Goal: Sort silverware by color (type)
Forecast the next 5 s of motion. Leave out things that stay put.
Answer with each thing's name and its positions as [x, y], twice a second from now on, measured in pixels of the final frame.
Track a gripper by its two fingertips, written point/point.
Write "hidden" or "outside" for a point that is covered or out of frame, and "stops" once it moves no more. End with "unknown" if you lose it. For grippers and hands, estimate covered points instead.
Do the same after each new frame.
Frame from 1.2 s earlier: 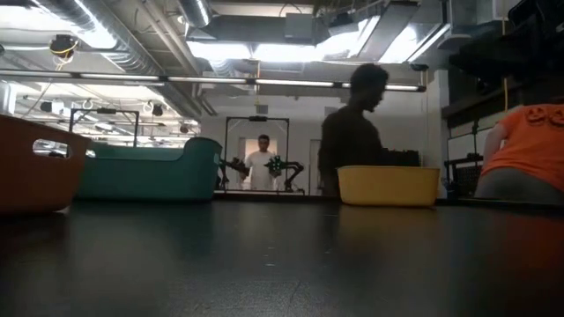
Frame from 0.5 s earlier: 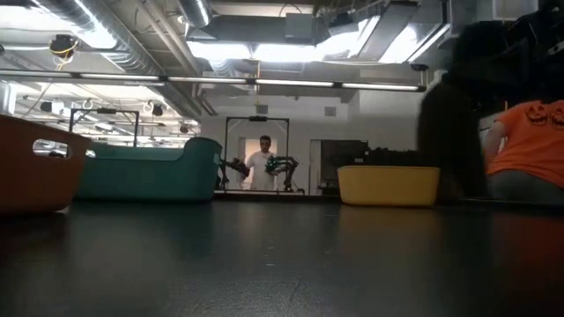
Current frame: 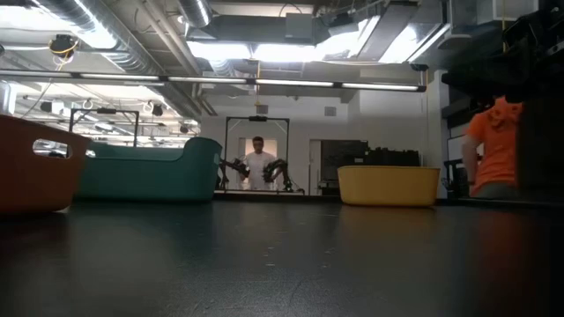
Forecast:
robot's left gripper: outside outside [168, 52]/[165, 47] [163, 69]/[159, 64] [162, 79]/[157, 75] [150, 56]/[146, 52] [146, 72]/[142, 69] stops
robot's right gripper: [454, 71]/[446, 78] [448, 78]/[441, 85] stops

